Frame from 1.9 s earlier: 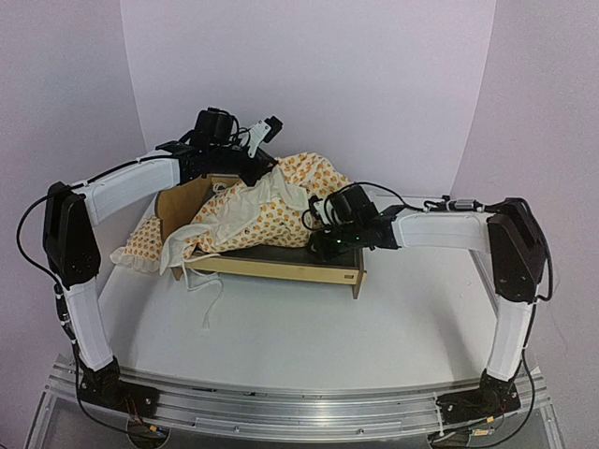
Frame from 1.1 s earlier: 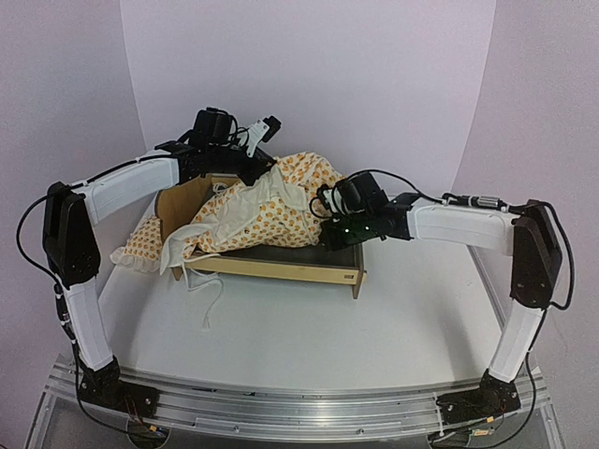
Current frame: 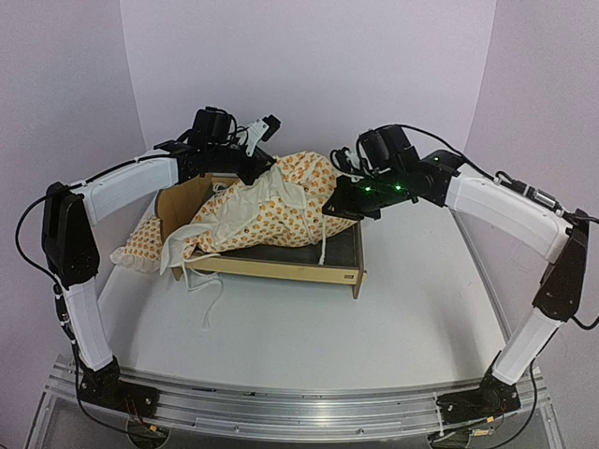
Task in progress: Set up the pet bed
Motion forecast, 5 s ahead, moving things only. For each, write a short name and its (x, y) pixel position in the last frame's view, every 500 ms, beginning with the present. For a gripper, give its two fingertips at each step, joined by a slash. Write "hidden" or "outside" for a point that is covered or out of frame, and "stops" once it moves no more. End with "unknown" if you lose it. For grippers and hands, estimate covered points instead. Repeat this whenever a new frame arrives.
robot's right gripper: (324, 211)/(324, 211) (329, 226)/(329, 226) (328, 256)/(339, 255) (307, 242)/(313, 240) (291, 226)/(297, 225) (303, 250)/(311, 249) (305, 232)/(315, 232) (293, 246)/(303, 245) (303, 253)/(315, 252) (301, 236)/(314, 236) (305, 238)/(306, 238)

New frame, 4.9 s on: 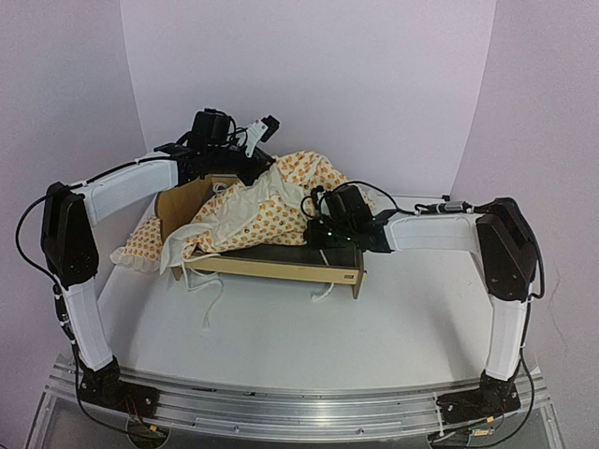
orange-patterned mattress with white ruffle and ties: (268, 210) (268, 210) (267, 210) (268, 217) (271, 224) (275, 233) (279, 239) stops
robot's left gripper: (273, 164)/(273, 164) (273, 164)/(273, 164) (273, 164)/(273, 164) (277, 178)/(277, 178) (281, 201)/(281, 201) (281, 205)/(282, 208) (272, 191)/(273, 216) (249, 175)/(274, 187) (235, 198)/(258, 206) (253, 210)/(253, 210) (237, 158)/(237, 158)
robot's right gripper: (305, 236)/(307, 236) (304, 245)/(307, 245) (284, 238)/(285, 238) (307, 265)/(307, 266) (320, 288)/(321, 289) (334, 312)/(343, 320) (392, 228)/(414, 251) (380, 188)/(399, 206) (360, 206)/(365, 212) (360, 201)/(360, 202) (349, 166)/(350, 166)

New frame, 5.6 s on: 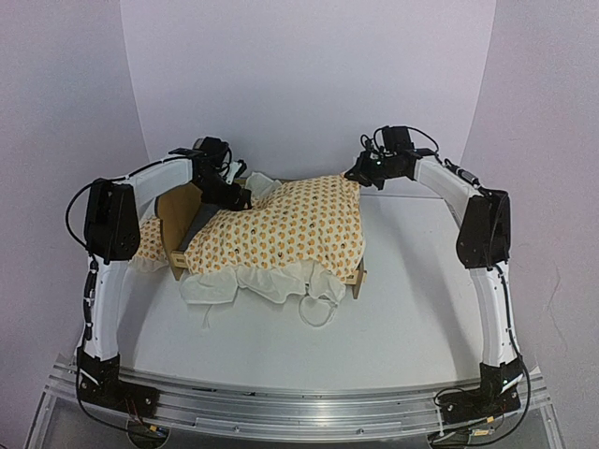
orange-patterned mattress with white ruffle and ties: (281, 239) (279, 231) (276, 220) (271, 224) (271, 224) (271, 224) (271, 224) (271, 224) (272, 223) (276, 213) (277, 211)
wooden pet bed frame: (260, 225) (260, 225) (260, 225) (260, 225) (260, 225) (260, 225) (260, 225) (260, 225) (260, 224) (263, 215) (264, 213)
robot's left gripper: (223, 204)/(249, 210) (240, 223)/(240, 223) (231, 178)/(231, 178) (224, 174)/(224, 174) (212, 176)/(230, 180) (215, 150)/(239, 160) (218, 252)/(209, 283) (206, 285)/(198, 308) (212, 273)/(206, 290) (214, 259)/(210, 275) (211, 271)/(211, 271)
robot's right gripper: (347, 177)/(348, 177) (344, 177)/(345, 178) (346, 154)/(346, 154) (338, 165)/(338, 166) (336, 161)/(348, 169) (345, 137)/(368, 146) (295, 197)/(318, 200) (303, 215)/(326, 219) (314, 212)/(336, 217) stops

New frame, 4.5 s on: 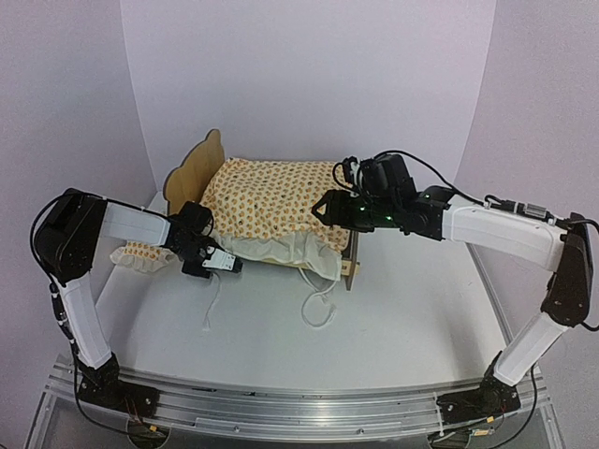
robot's left gripper: (214, 259)/(210, 275) (211, 271)/(211, 271) (209, 259)/(209, 259) (201, 258)/(201, 258) (202, 252)/(202, 252) (203, 248)/(203, 248) (211, 230)/(203, 262) (218, 273)/(206, 294) (219, 270)/(208, 284) (211, 278)/(211, 278) (208, 265)/(208, 265)
robot's right gripper: (313, 211)/(335, 215) (311, 212)/(333, 216) (295, 212)/(317, 213) (243, 257)/(264, 255) (209, 279)/(231, 268) (215, 271)/(215, 271) (225, 238)/(226, 238) (221, 209)/(221, 209) stops

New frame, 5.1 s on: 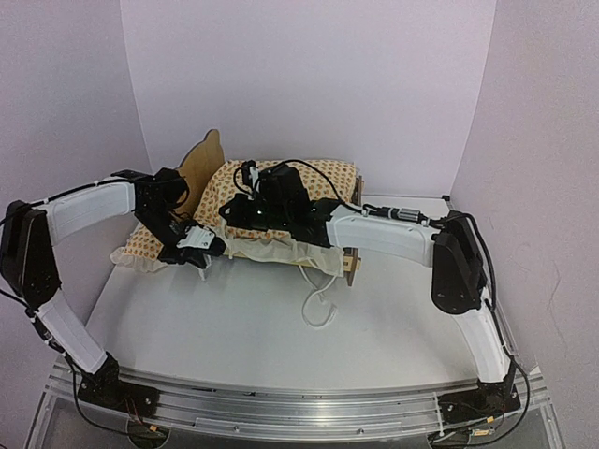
robot's left gripper: (205, 267)/(205, 267) (201, 248)/(201, 248) (213, 250)/(213, 250) (234, 258)/(240, 264) (225, 229)/(230, 247) (212, 280)/(211, 304) (223, 275)/(228, 296) (218, 291)/(218, 291) (192, 277)/(192, 277) (184, 283)/(184, 283) (183, 286)/(183, 286)
robot's right gripper: (222, 212)/(222, 212) (230, 235)/(230, 235) (222, 295)/(222, 295) (217, 302)/(218, 302) (229, 294)/(230, 294) (232, 282)/(232, 282) (227, 276)/(227, 276) (226, 275)/(226, 276) (217, 262)/(226, 265) (215, 268)/(222, 267) (214, 273)/(224, 269)

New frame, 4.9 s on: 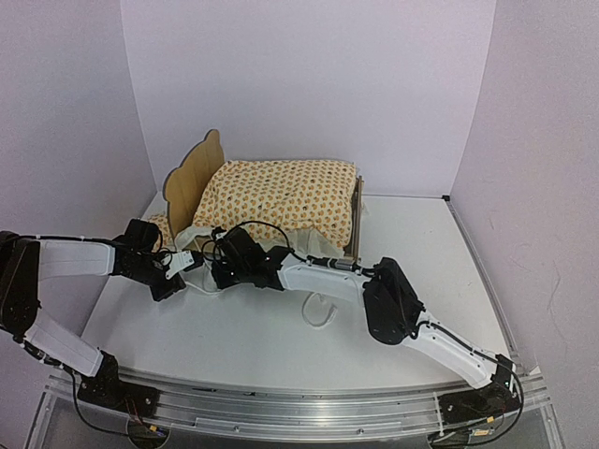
robot's left gripper: (183, 286)/(183, 286) (183, 286)/(183, 286) (190, 280)/(190, 280) (207, 259)/(207, 259) (204, 266)/(204, 266) (211, 253)/(211, 253) (221, 245)/(221, 245) (223, 250)/(223, 250) stops
robot's right gripper: (214, 274)/(224, 271) (216, 277)/(223, 274) (215, 278)/(215, 278) (212, 267)/(213, 267) (209, 238)/(210, 238) (203, 249)/(204, 249) (204, 262)/(206, 262) (223, 274)/(231, 275) (230, 234)/(236, 235) (226, 252)/(232, 253) (217, 257)/(226, 257)

